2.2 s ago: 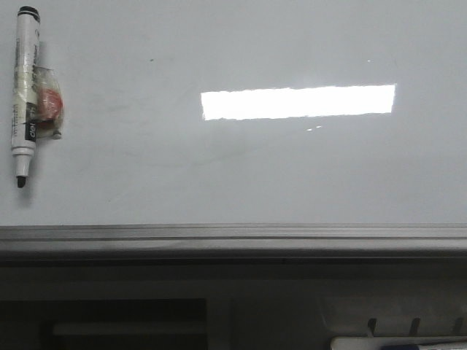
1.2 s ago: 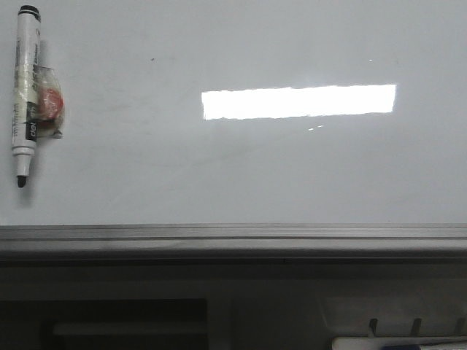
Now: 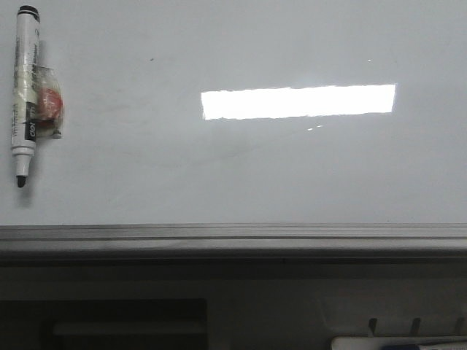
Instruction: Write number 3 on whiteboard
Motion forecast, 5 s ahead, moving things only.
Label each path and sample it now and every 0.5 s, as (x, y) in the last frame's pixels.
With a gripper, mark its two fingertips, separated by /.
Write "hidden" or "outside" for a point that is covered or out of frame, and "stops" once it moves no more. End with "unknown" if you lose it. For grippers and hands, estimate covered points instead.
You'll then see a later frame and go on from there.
white marker with taped red magnet: (26, 96) (26, 96) (26, 96) (38, 95) (73, 97) (118, 102) (144, 109) (138, 116) (131, 122) (202, 38) (232, 2)
left gripper: outside outside (58, 171)/(40, 159) (61, 161)/(46, 154) (73, 167)/(60, 153) (90, 188)/(77, 156) (99, 209)/(88, 168) (95, 209)/(88, 156) (91, 209)/(88, 144) (42, 107)/(15, 54) (32, 81)/(11, 76)
right gripper: outside outside outside outside outside (320, 137)/(339, 91) (151, 174)/(190, 98) (140, 145)/(168, 98) (130, 117)/(146, 98) (190, 47)/(206, 44) outside

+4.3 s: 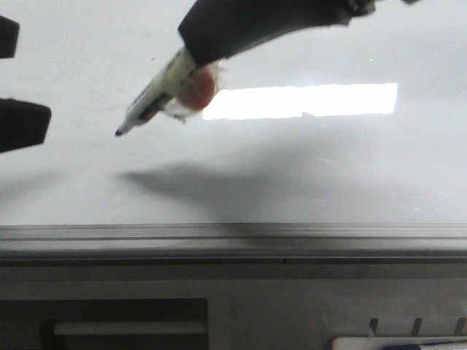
white marker with taped red magnet: (188, 61) (224, 3) (243, 1) (251, 45) (259, 89) (217, 86) (179, 64) (147, 53) (127, 55) (82, 61) (47, 109)
left gripper: (48, 124)/(18, 39) (32, 82)/(11, 77) (31, 80)/(11, 75) (31, 80)/(11, 75) (31, 80)/(11, 75) (50, 108)/(26, 56) (92, 138)/(66, 53) (131, 141)/(109, 79) (116, 122)/(97, 93) (88, 111)/(67, 98) (61, 147)/(40, 144)
right gripper: (190, 47)/(206, 44) outside outside outside (264, 77)/(277, 71) (223, 68)/(239, 64) (186, 41)/(206, 40) (154, 28)/(178, 29) (152, 26)/(177, 28) outside outside

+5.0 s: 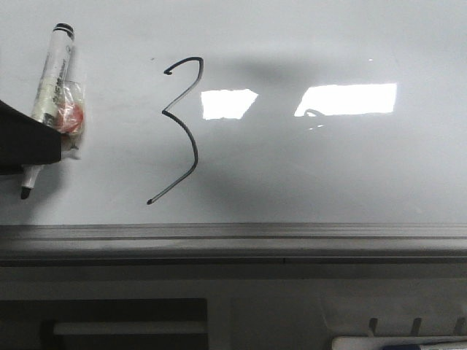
left gripper: (61, 147)/(40, 144) (68, 147)/(12, 62) (65, 117)/(13, 96) (63, 93)/(14, 124) outside outside outside outside outside outside outside

